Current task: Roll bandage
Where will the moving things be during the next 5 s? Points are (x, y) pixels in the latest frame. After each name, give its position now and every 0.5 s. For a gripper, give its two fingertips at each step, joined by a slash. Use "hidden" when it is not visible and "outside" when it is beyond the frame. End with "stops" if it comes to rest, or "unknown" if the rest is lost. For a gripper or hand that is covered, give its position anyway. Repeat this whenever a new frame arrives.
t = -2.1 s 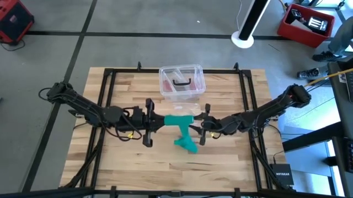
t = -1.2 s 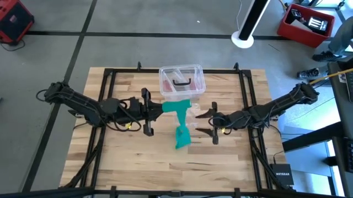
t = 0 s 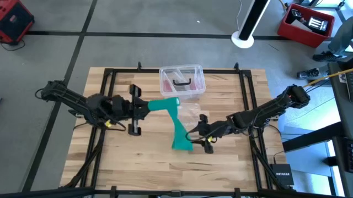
green bandage: (174, 121) (176, 123) (178, 125) (182, 124) (183, 126) (185, 126) (187, 125) (188, 131) (190, 142) stops
robot's left gripper: (157, 105)/(157, 105) (165, 122)/(165, 122) (168, 112)/(168, 112) (175, 108)/(175, 108) (176, 110)/(176, 111) (175, 111)/(175, 112) (173, 98)/(173, 99) (176, 103)/(176, 104) (173, 114)/(173, 114) (177, 129)/(177, 129) (179, 146)/(179, 146)
robot's right gripper: (191, 141)/(190, 132) (202, 140)/(202, 130) (206, 146)/(204, 135) (194, 131)/(194, 121) (184, 125)/(187, 116) (186, 138)/(186, 138) (200, 158)/(200, 158) (199, 159)/(199, 159) (197, 152)/(197, 152) (195, 128)/(195, 128) (196, 99)/(196, 99)

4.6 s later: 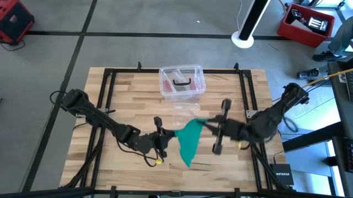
green bandage: (189, 140) (191, 140) (193, 140) (195, 141) (196, 139) (198, 137) (200, 132) (200, 135) (198, 137) (195, 141) (190, 147)
robot's left gripper: (177, 132)/(177, 132) (180, 149)/(180, 149) (179, 159)/(179, 159) (182, 154)/(182, 154) (181, 147)/(181, 148) (181, 146)/(181, 147) (181, 146)/(182, 146) (181, 147)/(181, 147) (181, 146)/(181, 147) (181, 146)/(181, 147) (177, 145)/(178, 145)
robot's right gripper: (197, 121)/(197, 121) (193, 96)/(193, 95) (190, 98)/(190, 98) (191, 121)/(191, 115) (199, 120)/(201, 110) (210, 122)/(210, 111) (211, 109)/(213, 98) (209, 110)/(212, 99) (207, 127)/(206, 117) (204, 125)/(203, 115) (205, 117)/(204, 106)

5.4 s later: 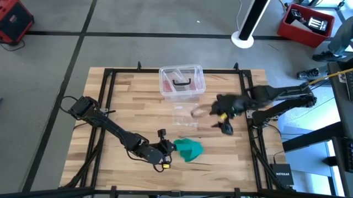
green bandage: (189, 149) (189, 149) (189, 149) (188, 149) (197, 141) (196, 146) (194, 150) (197, 150) (202, 147) (210, 137) (209, 134)
robot's left gripper: (178, 146)/(178, 146) (178, 145)/(178, 146) (178, 145)/(178, 146) (178, 145)/(178, 146) (175, 154)/(175, 155) (166, 168)/(166, 169) (159, 169)/(159, 170) (168, 172)/(168, 173) (179, 162)/(178, 163) (194, 129)/(194, 130) (194, 125)/(194, 125)
robot's right gripper: (211, 127)/(210, 115) (217, 156)/(214, 143) (204, 156)/(203, 144) (198, 150)/(198, 148) (217, 125)/(217, 125) (223, 119)/(223, 116) (225, 136)/(225, 126) (216, 162)/(212, 152) (199, 163)/(199, 153) (212, 149)/(213, 138) (204, 128)/(206, 118)

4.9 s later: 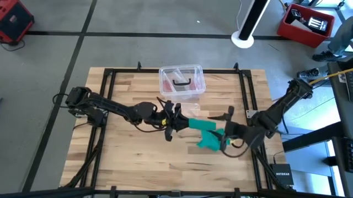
green bandage: (210, 135) (205, 132) (210, 133) (208, 136) (204, 140) (203, 141) (210, 139) (210, 129) (206, 134) (197, 125) (188, 95)
robot's left gripper: (195, 124)/(194, 125) (194, 131)/(194, 131) (194, 129)/(194, 129) (192, 138)/(192, 139) (190, 144)/(189, 145) (190, 145)/(189, 145) (192, 136)/(192, 136) (198, 112)/(199, 113) (192, 113)/(192, 114) (198, 102)/(198, 103) (170, 71)/(169, 72)
robot's right gripper: (205, 129)/(208, 119) (205, 121)/(205, 120) (213, 129)/(213, 129) (210, 120)/(210, 120) (207, 126)/(207, 126) (206, 133)/(206, 128) (222, 139)/(221, 126) (220, 128)/(223, 118) (222, 133)/(223, 122) (214, 130)/(217, 120) (213, 126)/(216, 117)

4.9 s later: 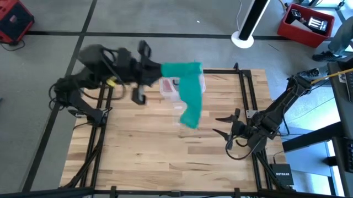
green bandage: (188, 91) (191, 106) (192, 111) (193, 113) (194, 107) (194, 106) (192, 114) (195, 121) (197, 125) (200, 123) (201, 122)
robot's left gripper: (172, 70)/(172, 71) (185, 92)/(184, 93) (185, 87)/(185, 88) (186, 91)/(186, 92) (186, 89)/(186, 89) (172, 71)/(172, 72) (186, 95)/(186, 96) (193, 104)/(193, 104) (197, 111)/(197, 112) (196, 119)/(196, 120) (192, 115)/(192, 116)
robot's right gripper: (213, 129)/(215, 119) (208, 121)/(210, 112) (203, 129)/(205, 120) (204, 131)/(205, 122) (191, 131)/(193, 124) (191, 130)/(191, 130) (193, 132)/(195, 124) (210, 121)/(211, 109) (204, 118)/(206, 107) (204, 109)/(204, 108) (208, 108)/(208, 108)

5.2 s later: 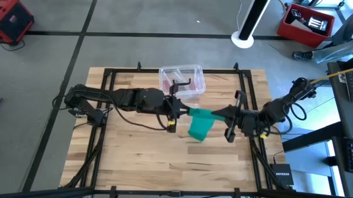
green bandage: (202, 122) (204, 121) (206, 124) (201, 123) (200, 121) (200, 119) (200, 117) (200, 116) (203, 115) (209, 119) (213, 133)
robot's left gripper: (192, 109)/(192, 110) (193, 107)/(193, 108) (191, 132)/(191, 132) (191, 120)/(191, 121) (193, 100)/(193, 101) (193, 100)/(193, 101) (193, 100)/(193, 101) (193, 100)/(193, 101) (193, 88)/(193, 89) (195, 82)/(195, 83) (198, 106)/(198, 107)
robot's right gripper: (211, 115)/(211, 115) (214, 118)/(214, 117) (214, 105)/(214, 104) (205, 111)/(205, 111) (199, 113)/(199, 112) (202, 116)/(204, 104) (199, 124)/(201, 113) (196, 123)/(198, 116) (202, 137)/(202, 136) (211, 151)/(211, 151) (217, 149)/(217, 149)

